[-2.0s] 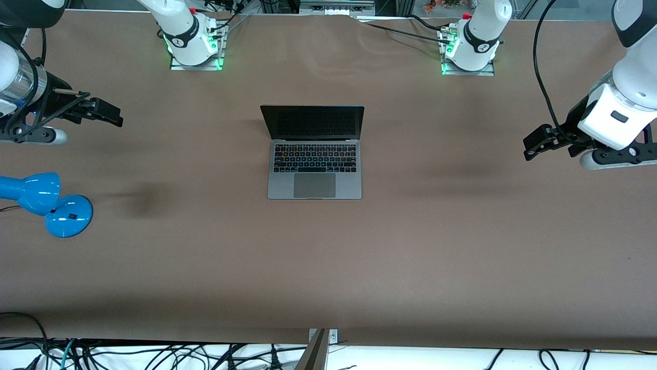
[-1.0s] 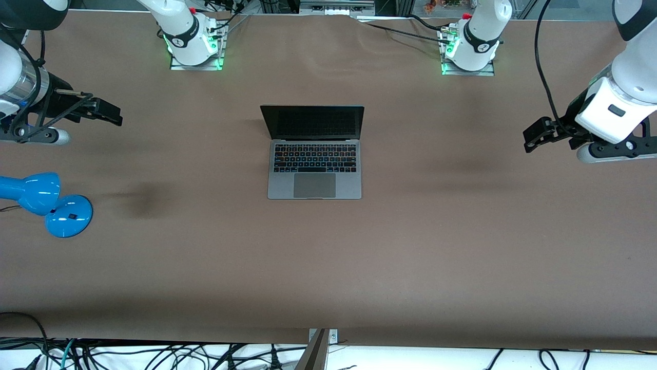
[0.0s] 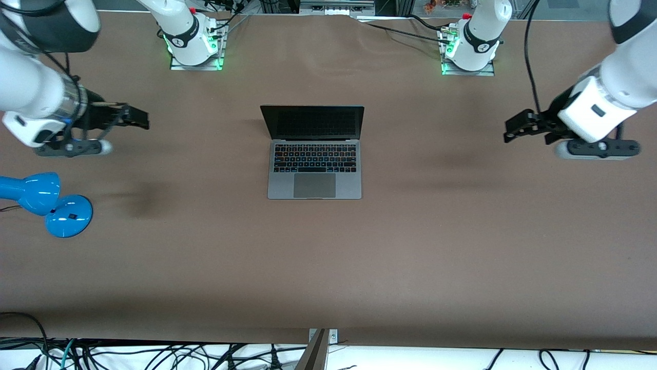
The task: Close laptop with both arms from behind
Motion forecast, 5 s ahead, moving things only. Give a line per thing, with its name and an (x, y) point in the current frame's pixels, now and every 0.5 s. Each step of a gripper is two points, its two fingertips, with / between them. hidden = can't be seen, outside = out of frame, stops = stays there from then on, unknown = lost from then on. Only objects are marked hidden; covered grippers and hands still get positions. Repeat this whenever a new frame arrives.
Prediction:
robot's left gripper: (507, 139)/(545, 140) (440, 120)/(477, 122) (403, 103)/(439, 103) (371, 94)/(404, 89) (353, 97)/(371, 93) (357, 103)/(357, 103) (353, 101)/(353, 101) (349, 104)/(349, 104) (351, 110)/(351, 110) (353, 117)/(353, 117) (353, 127)/(353, 127)
robot's right gripper: (110, 127)/(146, 126) (153, 123)/(189, 116) (218, 100)/(241, 98) (244, 80)/(253, 80) (257, 79)/(263, 79) (268, 89)/(269, 89) (274, 102)/(275, 101) (275, 104)/(276, 104) (276, 108)/(278, 108) (277, 114)/(278, 114) (276, 125)/(277, 125)

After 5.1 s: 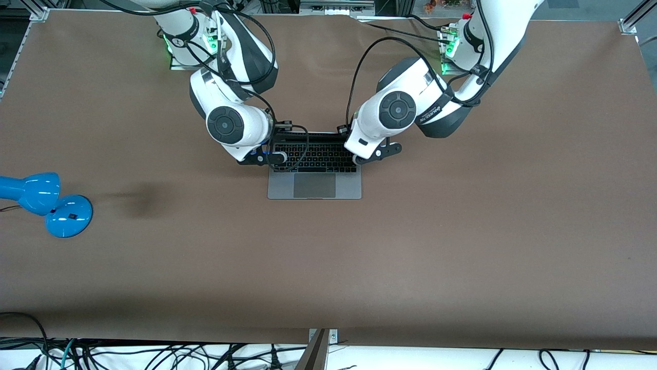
robot's left gripper: (352, 129)/(353, 129) (356, 137)/(356, 137) (356, 145)/(356, 145) (356, 151)/(356, 151) (354, 153)/(354, 153) (354, 158)/(355, 158) (353, 165)/(353, 165) (352, 170)/(353, 170) (354, 173)/(354, 173) stops
robot's right gripper: (276, 127)/(277, 127) (272, 135)/(273, 135) (268, 142)/(270, 142) (273, 152)/(274, 151) (274, 159)/(275, 159) (275, 163)/(276, 163) (276, 168)/(278, 168) (278, 174)/(279, 174) (276, 179)/(277, 179) (273, 187)/(274, 187) (271, 191)/(272, 191)

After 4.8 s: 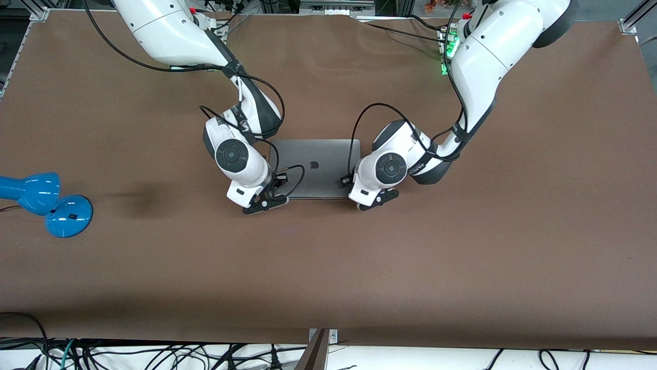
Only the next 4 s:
robot's left gripper: (354, 176)/(354, 176) (354, 178)/(355, 178) (354, 178)/(355, 178) (352, 181)/(358, 179) (354, 190)/(378, 181) (389, 178)/(420, 172) (441, 154)/(477, 154) (507, 139)/(547, 140) (528, 133)/(567, 134)
robot's right gripper: (272, 190)/(273, 189) (272, 194)/(274, 194) (272, 195)/(274, 194) (268, 196)/(275, 194) (237, 185)/(265, 180) (179, 163)/(214, 162) (130, 147)/(168, 150) (97, 130)/(135, 133) (84, 115)/(123, 119)

